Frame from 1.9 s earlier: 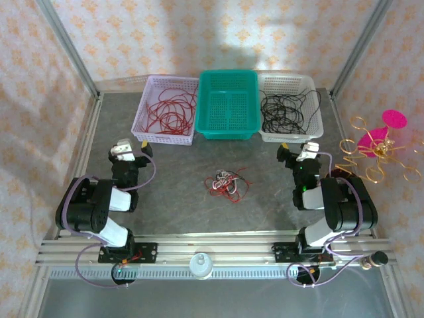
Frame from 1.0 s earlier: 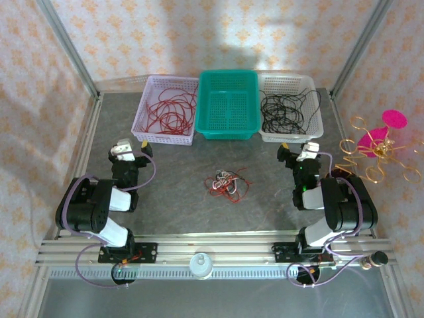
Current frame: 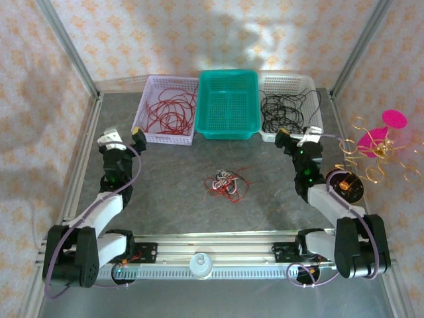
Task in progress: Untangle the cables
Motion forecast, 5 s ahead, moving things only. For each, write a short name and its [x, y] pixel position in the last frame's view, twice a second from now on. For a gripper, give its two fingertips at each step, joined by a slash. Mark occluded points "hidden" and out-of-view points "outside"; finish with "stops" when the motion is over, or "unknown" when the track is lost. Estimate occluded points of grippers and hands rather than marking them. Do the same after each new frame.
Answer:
black cable: [231, 178] [231, 178] [231, 178] [231, 178] [231, 178] [231, 178] [231, 178] [231, 173] [231, 166] [227, 157] [227, 151]
red cable: [233, 188] [233, 188] [233, 188] [233, 188] [233, 188] [233, 188] [233, 188] [234, 186] [235, 182] [235, 173] [238, 171]
red cable: [221, 185] [221, 185] [221, 185] [221, 185] [221, 185] [221, 185] [221, 185] [221, 183] [221, 179] [217, 176] [224, 171]
white cable: [224, 181] [224, 181] [224, 181] [224, 181] [224, 181] [224, 181] [224, 181] [224, 177] [224, 172] [220, 169] [224, 167]
short black cable: [223, 180] [223, 180] [223, 180] [223, 180] [223, 180] [223, 180] [223, 180] [223, 177] [223, 172] [219, 170] [223, 168]
robot's left gripper: [111, 137]/[135, 129] [160, 148]/[175, 148] [169, 150]/[183, 150] [176, 146]/[189, 147] [178, 141]/[191, 141] [176, 143]/[188, 145] [182, 160]/[192, 163] [183, 161]/[193, 164] [188, 153]/[198, 158] [203, 145]/[212, 152] [223, 151]/[230, 158]
robot's right gripper: [284, 130]/[306, 136] [251, 157]/[262, 158] [252, 123]/[261, 125] [255, 102]/[260, 103] [251, 101]/[257, 102] [247, 115]/[256, 116] [232, 175]/[240, 169] [231, 176]/[237, 170] [233, 166]/[233, 166] [227, 149]/[227, 149] [224, 146]/[224, 145]

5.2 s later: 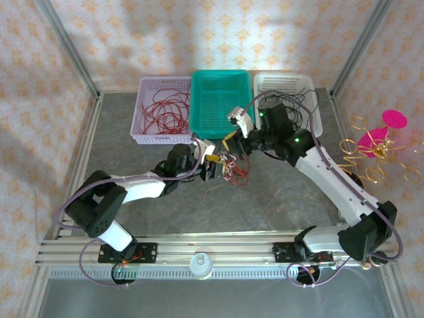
black cable: [229, 150] [228, 138] [230, 135] [227, 140] [220, 145] [212, 143] [205, 136] [200, 129] [201, 127] [223, 106] [259, 74]
red cable: [229, 168] [222, 161] [224, 164] [224, 169] [220, 172] [217, 173] stops
white cable: [227, 166] [219, 158] [221, 162] [219, 169] [214, 175] [210, 178] stops
short black cable: [227, 167] [219, 160] [221, 164] [219, 171] [214, 177] [209, 181] stops
robot's left gripper: [218, 159]/[225, 164] [212, 169]/[219, 172] [202, 172]/[210, 176] [202, 146]/[215, 156] [220, 136]/[227, 141] [215, 129]/[215, 129] [202, 115]/[202, 115] [199, 111]/[199, 111] [198, 114]/[198, 114] [185, 120]/[201, 122] [185, 127]/[201, 130]
robot's right gripper: [224, 142]/[224, 142] [228, 126]/[229, 125] [235, 111]/[236, 110] [229, 125]/[229, 125] [226, 134]/[226, 133] [231, 130]/[242, 123] [221, 149]/[230, 142] [218, 140]/[225, 128] [210, 123]/[213, 119] [234, 99]/[235, 99] [276, 60]/[276, 60]

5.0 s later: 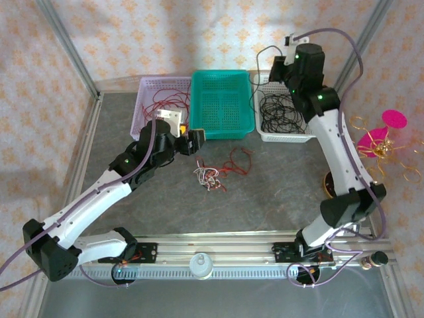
black cable: [262, 72] [276, 93] [277, 109] stops
red cable: [237, 164] [237, 164] [237, 164] [237, 164] [237, 164] [237, 164] [237, 164] [237, 164] [238, 159] [240, 150] [242, 142]
robot's left gripper: [185, 128]/[201, 130] [189, 134]/[204, 138] [195, 140]/[210, 144] [195, 149]/[210, 151] [203, 149]/[217, 153] [206, 149]/[219, 153] [206, 150]/[219, 154] [209, 148]/[221, 153] [212, 149]/[224, 154] [215, 148]/[227, 154] [210, 127]/[223, 133]
robot's right gripper: [278, 59]/[278, 59] [292, 77]/[293, 77] [279, 110]/[285, 111] [275, 94]/[288, 96] [249, 164]/[258, 167] [248, 162]/[255, 165] [246, 159]/[252, 161] [249, 160]/[253, 161] [251, 162]/[258, 164] [256, 164]/[257, 164] [255, 137]/[255, 137]

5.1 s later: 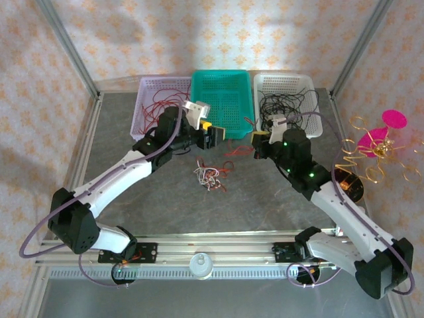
red cable: [242, 141] [235, 137] [227, 133] [219, 129] [218, 104] [217, 104] [217, 103] [210, 102] [203, 101] [192, 101] [175, 98]
robot's left gripper: [211, 125]/[223, 130] [212, 113]/[220, 119] [222, 107]/[226, 112] [223, 103]/[223, 103] [220, 85]/[220, 85] [212, 70]/[212, 70] [197, 61]/[197, 61] [186, 61]/[186, 61] [172, 56]/[172, 56] [161, 48]/[161, 48] [159, 43]/[159, 43]
robot's right gripper: [254, 134]/[254, 134] [236, 121]/[236, 121] [226, 125]/[227, 124] [224, 124]/[224, 124] [212, 123]/[219, 120] [224, 131]/[227, 131] [233, 134]/[234, 136] [236, 142]/[236, 144] [242, 142]/[242, 143] [249, 142]/[248, 151] [243, 109]/[254, 114]

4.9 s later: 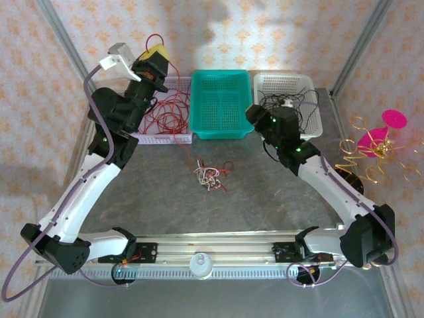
red cable: [174, 103] [178, 80] [158, 60] [162, 64] [161, 66] [144, 61] [148, 75] [155, 99] [164, 109] stops
robot's left gripper: [160, 45]/[160, 45] [149, 15]/[149, 15] outside [142, 11]/[142, 11] outside outside [129, 29]/[129, 29] [154, 80]/[154, 80] [160, 100]/[168, 97] [156, 109]/[165, 105] [183, 151]/[192, 150]
robot's right gripper: [250, 110]/[260, 119] [233, 116]/[244, 117] [230, 115]/[241, 117] [229, 116]/[240, 118] [227, 119]/[238, 121] [226, 120]/[236, 123] [226, 120]/[236, 123] [225, 120]/[235, 123] [226, 121]/[235, 125] [228, 132]/[237, 135] [235, 160]/[244, 164]

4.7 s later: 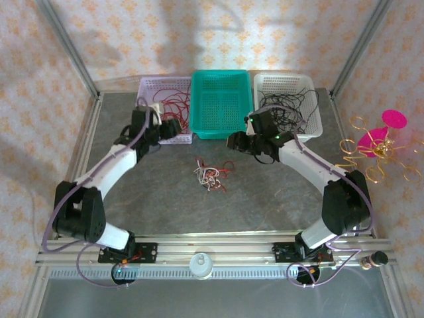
red cable: [216, 173] [216, 173] [214, 172] [211, 169] [204, 166] [200, 164] [194, 160] [192, 155] [193, 143] [195, 132] [196, 125]
white cable: [208, 178] [208, 178] [208, 178] [208, 177] [202, 177] [199, 174] [193, 170] [192, 168] [199, 170] [215, 194] [227, 200]
short black cable: [207, 182] [207, 182] [207, 182] [203, 180] [194, 181] [192, 181] [190, 176] [191, 172] [198, 171] [212, 185] [222, 185]
robot's left gripper: [168, 127]/[177, 124] [184, 151]/[192, 150] [185, 146]/[193, 145] [181, 139]/[191, 139] [197, 148]/[204, 152] [198, 141]/[200, 142] [191, 136]/[191, 136] [187, 137]/[187, 137] [176, 122]/[176, 122] [168, 100]/[168, 100] [161, 90]/[161, 90]
robot's right gripper: [230, 143]/[239, 146] [234, 162]/[242, 168] [228, 168]/[228, 168] [219, 149]/[219, 149] [204, 145]/[205, 145] [202, 146]/[203, 146] [204, 144]/[207, 144] [196, 140]/[205, 138] [211, 154]/[216, 154] [224, 170]/[229, 169] [230, 172]/[240, 172]

